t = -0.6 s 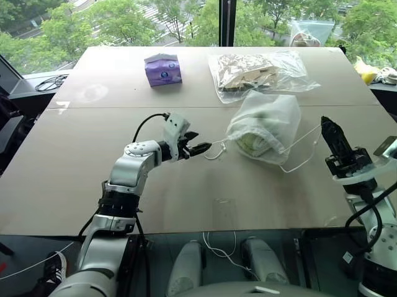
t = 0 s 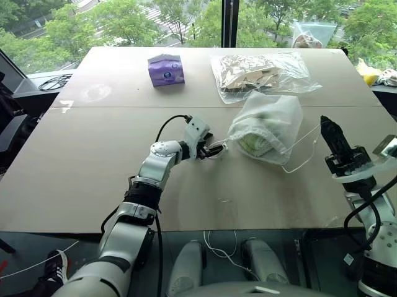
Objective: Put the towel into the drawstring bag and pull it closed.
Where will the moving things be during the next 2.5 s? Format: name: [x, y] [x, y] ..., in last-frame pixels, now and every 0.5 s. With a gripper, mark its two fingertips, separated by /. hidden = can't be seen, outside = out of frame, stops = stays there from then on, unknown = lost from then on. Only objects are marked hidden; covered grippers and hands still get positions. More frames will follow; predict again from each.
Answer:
white mesh drawstring bag: [266, 128] [262, 116] [255, 76] [246, 95] [244, 123] [242, 140]
light green towel: [261, 135] [258, 124] [251, 88] [243, 108] [244, 130] [244, 143]
left gripper: [221, 145]/[223, 148] [190, 109]/[193, 112] [138, 44]/[141, 45] [115, 56]/[118, 57] [156, 84]/[161, 87] [181, 101]/[187, 105]
right gripper: [321, 117]/[323, 116] [340, 116]/[343, 115] outside outside outside [297, 118]/[306, 114]

